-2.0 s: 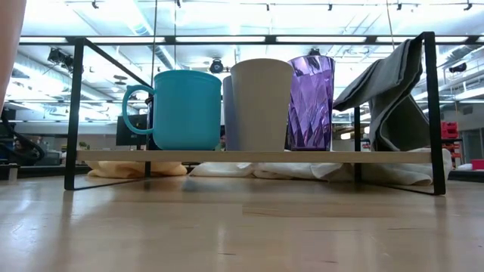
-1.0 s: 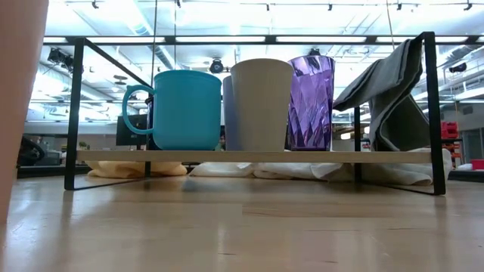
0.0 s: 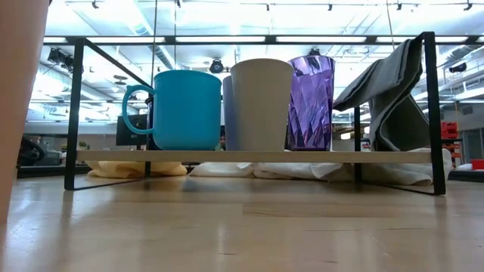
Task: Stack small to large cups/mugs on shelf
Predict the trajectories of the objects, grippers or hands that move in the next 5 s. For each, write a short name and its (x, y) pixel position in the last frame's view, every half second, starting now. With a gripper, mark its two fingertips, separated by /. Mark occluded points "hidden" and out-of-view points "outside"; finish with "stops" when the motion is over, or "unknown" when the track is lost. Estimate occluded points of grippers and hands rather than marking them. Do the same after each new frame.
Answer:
orange plastic cup: (11, 100) (11, 100) (11, 100) (31, 69) hidden hidden hidden hidden (327, 11) hidden (262, 3)
robot's left gripper: (31, 11)/outside (22, 6)/outside (12, 44)/outside (18, 43)/(17, 42) outside outside outside outside (292, 16)/(292, 16) outside outside

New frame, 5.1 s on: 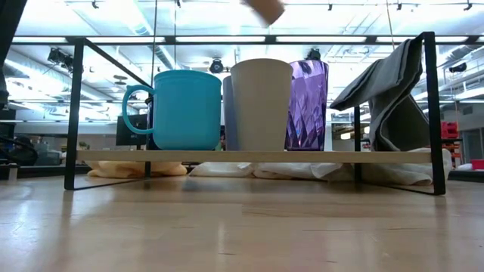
orange plastic cup: (262, 3) (250, 29) (238, 54) (253, 51) (261, 56) (264, 61) (264, 60) (264, 58) (264, 52) (270, 46) (270, 46)
robot's left gripper: outside (205, 20)/(206, 19) (221, 48)/(221, 48) (239, 41)/(239, 41) (242, 47)/(243, 47) (248, 52)/(248, 52) (245, 54)/(246, 54) (247, 52)/(247, 52) (244, 50)/(244, 50) (251, 44)/(251, 44) (246, 46)/(246, 46)
robot's right gripper: outside outside outside/(273, 4) (262, 7)/(271, 21) (256, 13)/(265, 26) (256, 17)/(265, 30) (257, 24)/(267, 35) (259, 13)/(267, 25) (279, 1)/(272, 6) (267, 2)/(261, 2) (262, 11)/(255, 11)

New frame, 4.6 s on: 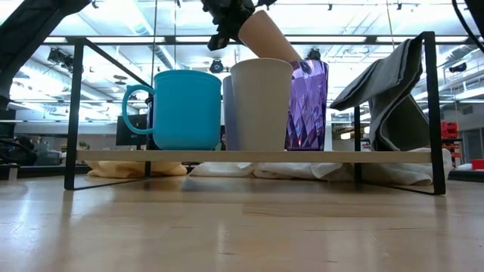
orange plastic cup: (271, 45) (269, 46) (267, 47) (264, 45) (263, 45) (262, 46) hidden hidden hidden hidden (346, 2)
robot's left gripper: (252, 44)/(252, 44) (246, 47)/(246, 47) (249, 45)/(249, 45) (246, 40)/(246, 40) (246, 36)/(246, 36) (246, 36)/(246, 36) (246, 32)/(246, 32) (253, 5)/(253, 5) outside outside outside
robot's right gripper: (268, 2)/(261, 2) (262, 12)/(255, 12) (262, 14)/(257, 13) (262, 17)/(258, 16) (262, 17)/(258, 16) (260, 17)/(258, 16) outside outside outside outside (333, 7)/(337, 8)

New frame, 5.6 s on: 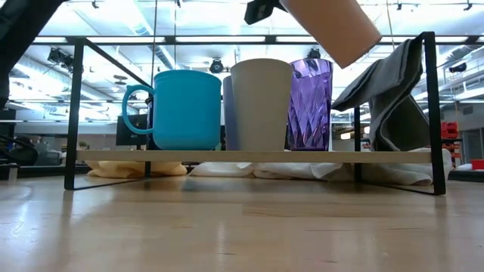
orange plastic cup: (330, 16) (331, 38) (336, 50) (335, 55) (326, 57) (344, 30) hidden (330, 14) (328, 31) (327, 50) (326, 67)
robot's left gripper: (301, 12)/(302, 12) (303, 34)/(303, 33) (309, 43)/(309, 43) (309, 47)/(309, 47) (299, 54)/(299, 54) (310, 18)/(310, 18) outside outside (303, 33)/(303, 33) (306, 43)/(306, 43) (308, 55)/(308, 54)

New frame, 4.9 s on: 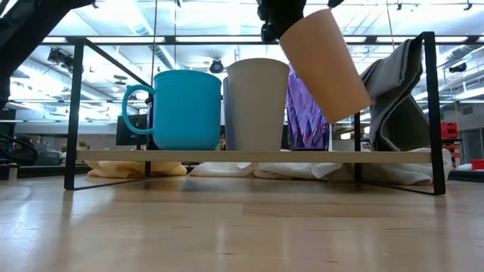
orange plastic cup: (326, 66) (330, 78) (329, 78) (328, 79) (326, 85) (324, 90) (321, 94) (322, 96) (325, 96) stops
robot's left gripper: (306, 52)/(306, 52) (310, 62)/(310, 62) (309, 63)/(309, 63) (309, 63)/(309, 63) (309, 65)/(309, 65) (307, 73)/(307, 73) (306, 73)/(307, 73) (307, 71)/(308, 71) (307, 72)/(309, 68) stops

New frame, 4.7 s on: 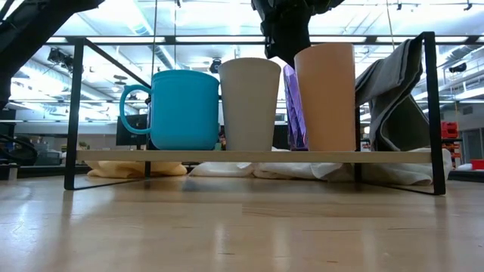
robot's left gripper: (307, 73)/(310, 68) (307, 72)/(312, 64) (319, 40)/(324, 29) outside outside outside outside outside (98, 28)/(97, 27) (115, 41)/(115, 41) (124, 52)/(123, 51)
robot's right gripper: (330, 5)/(334, 6) (331, 6)/(335, 7) (331, 6)/(335, 7) outside/(341, 0) outside outside outside outside outside outside outside

